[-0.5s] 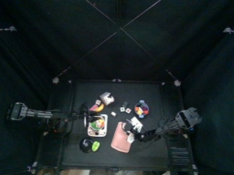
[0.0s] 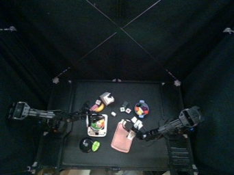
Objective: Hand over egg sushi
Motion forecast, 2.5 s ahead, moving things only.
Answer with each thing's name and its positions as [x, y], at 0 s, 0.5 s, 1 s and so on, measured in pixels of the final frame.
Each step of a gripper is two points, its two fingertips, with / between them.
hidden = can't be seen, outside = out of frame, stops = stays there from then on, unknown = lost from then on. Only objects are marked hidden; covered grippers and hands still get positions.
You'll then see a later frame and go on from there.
egg sushi: [125, 123] [120, 120] stops
robot's left gripper: [103, 116]/[104, 122] [110, 119]/[112, 125] [114, 118]/[116, 124] [116, 117]/[118, 123] stops
robot's right gripper: [124, 128]/[127, 123] [120, 125]/[123, 120] [120, 125]/[122, 119] [120, 125]/[122, 120] [120, 125]/[122, 120] [119, 128]/[122, 120]

